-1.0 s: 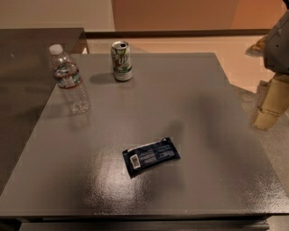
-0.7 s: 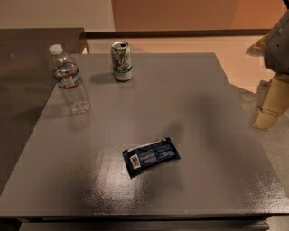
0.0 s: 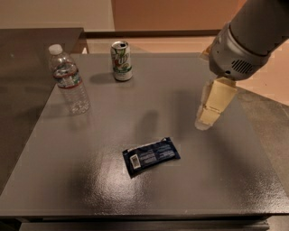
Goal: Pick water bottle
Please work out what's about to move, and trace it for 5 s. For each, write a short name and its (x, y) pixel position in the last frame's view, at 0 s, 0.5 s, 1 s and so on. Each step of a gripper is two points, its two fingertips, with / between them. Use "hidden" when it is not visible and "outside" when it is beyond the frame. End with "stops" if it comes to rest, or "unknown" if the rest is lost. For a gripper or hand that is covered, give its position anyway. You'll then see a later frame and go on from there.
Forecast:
clear plastic water bottle: (70, 81) (70, 81) (70, 81) (70, 81) (70, 81) (70, 81) (70, 81) (70, 80) (70, 77) (69, 60) (69, 31)
robot gripper: (202, 127)/(201, 56) (165, 117)/(169, 53) (135, 108)/(144, 50) (110, 101)/(123, 47) (89, 96)/(105, 45) (74, 95)/(90, 44) (62, 94)/(77, 45) (59, 88)/(69, 51) (60, 78)/(65, 59) (58, 58)/(63, 40) (56, 27)/(61, 10)

